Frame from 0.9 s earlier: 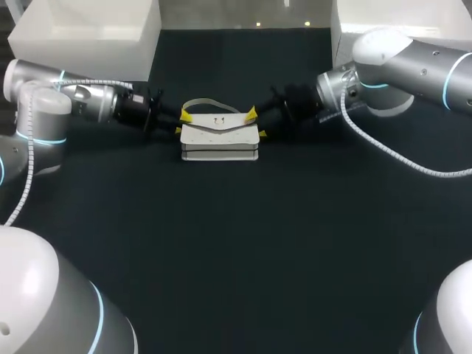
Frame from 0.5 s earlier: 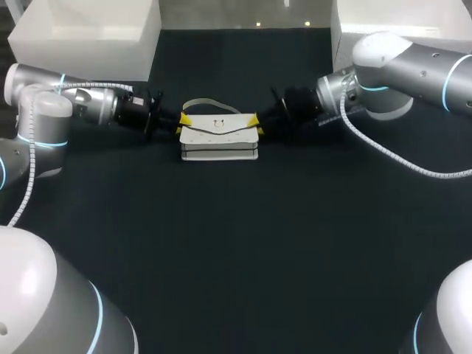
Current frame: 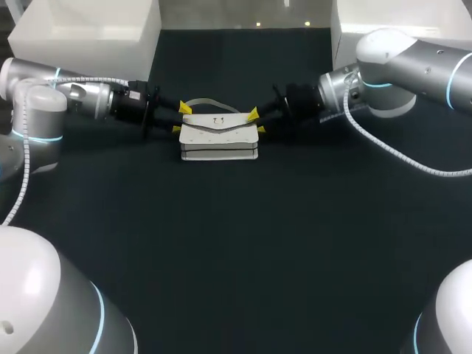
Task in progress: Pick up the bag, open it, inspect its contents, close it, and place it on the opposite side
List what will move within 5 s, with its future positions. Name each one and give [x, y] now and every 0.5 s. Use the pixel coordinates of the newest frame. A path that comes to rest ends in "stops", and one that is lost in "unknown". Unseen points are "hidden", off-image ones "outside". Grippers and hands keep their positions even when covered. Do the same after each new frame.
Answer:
white handbag: [220, 135] [220, 135] [216, 134] [229, 133] [255, 131] [277, 128] [299, 125] [331, 119] [350, 116] [354, 114] [380, 105]
robot's left gripper: [184, 119] [170, 119] [159, 121] [152, 122] [131, 117] [127, 112] [105, 104] [94, 101] [89, 98] stops
robot's right gripper: [253, 125] [257, 128] [254, 135] [258, 133] [292, 130] [295, 130] [331, 123] [369, 115] [389, 112] [393, 109] [424, 97]

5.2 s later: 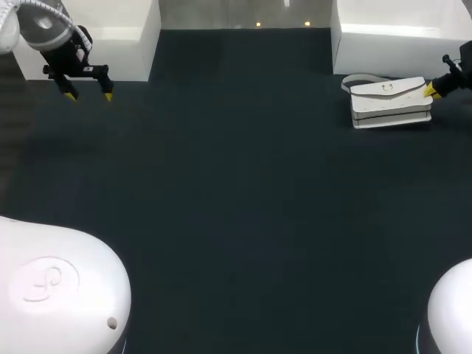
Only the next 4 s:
white handbag: [390, 102] [398, 97] [409, 97] [415, 97] [414, 98] [414, 98] [413, 98] [416, 97] [419, 96]
robot's right gripper: [429, 95] [439, 90] [451, 91] [456, 94] [457, 95] [453, 96] [453, 96] [459, 94] [467, 94]

